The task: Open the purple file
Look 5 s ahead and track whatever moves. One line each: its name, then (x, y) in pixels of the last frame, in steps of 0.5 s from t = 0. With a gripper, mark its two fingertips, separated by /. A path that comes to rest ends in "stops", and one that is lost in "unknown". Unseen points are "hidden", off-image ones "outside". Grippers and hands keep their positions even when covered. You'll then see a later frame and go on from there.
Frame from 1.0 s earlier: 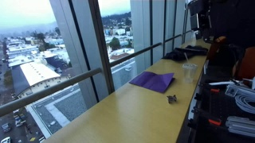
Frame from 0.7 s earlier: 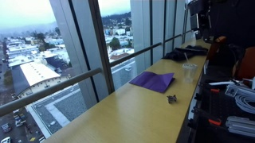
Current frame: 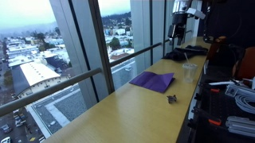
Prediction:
purple file folder: (153, 81) (153, 81) (153, 81) (153, 81) (153, 81) (153, 81) (152, 82) (150, 78) (150, 76) (151, 74) (151, 72)
gripper: (179, 45)/(172, 45) (168, 54)/(162, 53) (170, 61)/(164, 60) (169, 68)/(164, 67) (172, 72)/(166, 72) (172, 74)/(166, 74) (170, 75)/(168, 75) (165, 69)/(165, 69) (164, 63)/(164, 63) (164, 60)/(164, 60) (164, 56)/(164, 57)

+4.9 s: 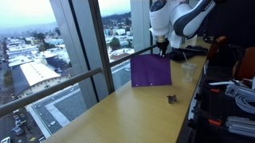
purple file folder: (151, 71) (151, 72) (151, 73) (151, 74) (151, 74) (151, 75) (152, 75) (153, 78) (151, 84) (149, 86) (149, 86)
gripper: (164, 56)/(164, 56) (164, 59)/(164, 60) (164, 63)/(164, 63) (164, 67)/(164, 68) (162, 70)/(162, 71) (161, 71)/(161, 71) (159, 73)/(158, 74) (156, 69)/(152, 74) (154, 55)/(144, 62) (152, 54)/(144, 56) (160, 44)/(155, 44)

